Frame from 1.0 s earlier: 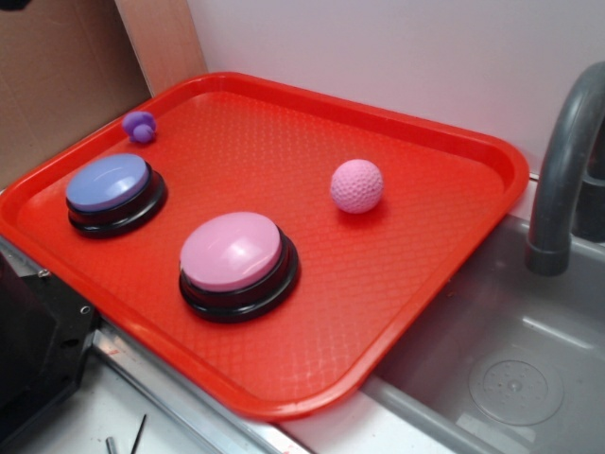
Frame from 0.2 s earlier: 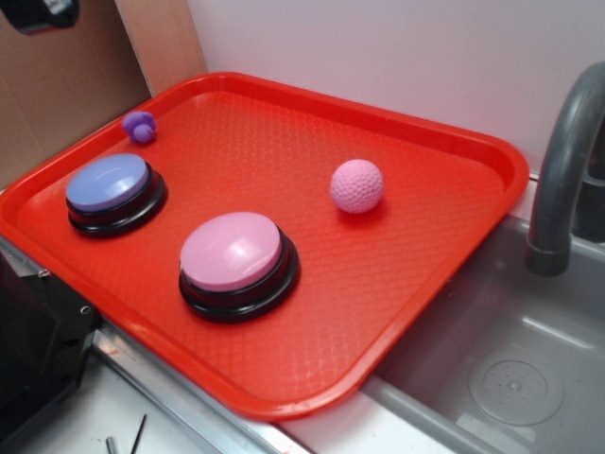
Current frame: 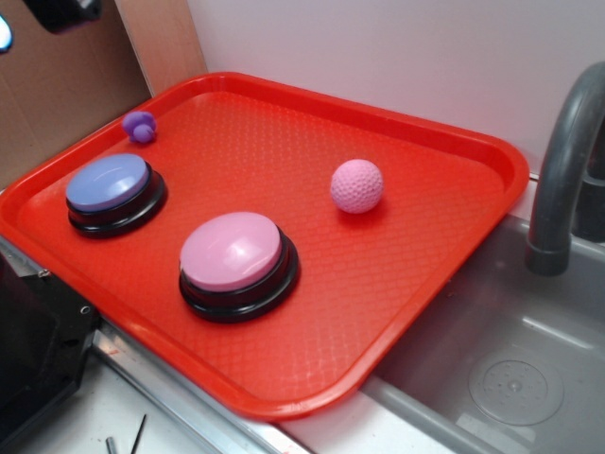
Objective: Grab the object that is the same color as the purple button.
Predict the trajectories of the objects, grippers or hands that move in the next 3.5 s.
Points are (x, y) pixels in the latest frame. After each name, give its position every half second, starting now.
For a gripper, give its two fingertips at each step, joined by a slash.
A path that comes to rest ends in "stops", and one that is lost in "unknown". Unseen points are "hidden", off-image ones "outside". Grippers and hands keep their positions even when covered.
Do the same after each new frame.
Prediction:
small purple rubber duck: (139, 127) (139, 127) (139, 127) (141, 126) (149, 124) (152, 124) (165, 82) (183, 37)
robot's right gripper: (7, 48)/(79, 24) (89, 87)/(157, 52) (121, 112)/(174, 77) (111, 123)/(159, 92) (133, 139)/(174, 111) (142, 134)/(167, 121) (168, 85)/(193, 77) (199, 49)/(224, 42)

